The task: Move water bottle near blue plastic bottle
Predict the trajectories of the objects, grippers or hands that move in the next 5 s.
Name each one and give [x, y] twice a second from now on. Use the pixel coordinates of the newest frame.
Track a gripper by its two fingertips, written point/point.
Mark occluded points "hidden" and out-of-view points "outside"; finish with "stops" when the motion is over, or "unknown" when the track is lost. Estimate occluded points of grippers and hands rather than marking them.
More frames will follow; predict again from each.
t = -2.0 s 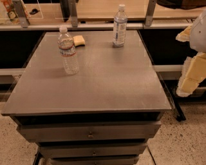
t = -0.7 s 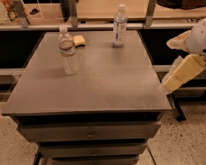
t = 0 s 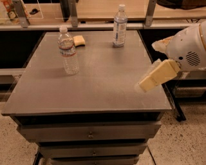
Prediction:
clear water bottle with red-striped label: [68, 52] [68, 52] [68, 52] [68, 52] [68, 52] [68, 52] [68, 52] [68, 52] [68, 52] [64, 53] [59, 53]
robot gripper: [137, 89]/[153, 45] [127, 89]/[145, 46] [117, 90]/[136, 47] [106, 89]/[126, 49] [94, 87]/[113, 51] [84, 83]/[103, 51] [77, 77]/[95, 47] [70, 75]/[88, 43] [60, 72]/[78, 41] [55, 65]/[69, 41] [51, 58]/[61, 42]

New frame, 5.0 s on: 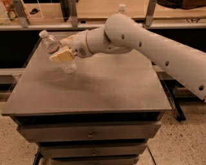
clear water bottle with red-striped label: [59, 53] [59, 54] [64, 54] [72, 53] [80, 53] [85, 45] [90, 38] [93, 33] [95, 32] [98, 32] [101, 35]
robot gripper: [51, 58]/[61, 42] [54, 56]/[60, 45] [60, 54]/[65, 45] [67, 53]/[73, 44] [76, 52]/[82, 45] [81, 45]/[87, 37] [87, 37]/[93, 30] [89, 33]/[95, 25] [92, 31]/[97, 23] [95, 32]/[100, 24] [98, 34]/[104, 26]

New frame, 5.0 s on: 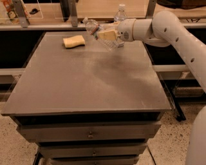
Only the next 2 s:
clear water bottle with red-striped label: [101, 35] [102, 37] [103, 39] [105, 40] [108, 39]
robot gripper: [98, 34]/[104, 26] [98, 37]/[104, 30] [99, 39]/[105, 32] [100, 39]/[106, 32] [104, 39]/[110, 32]

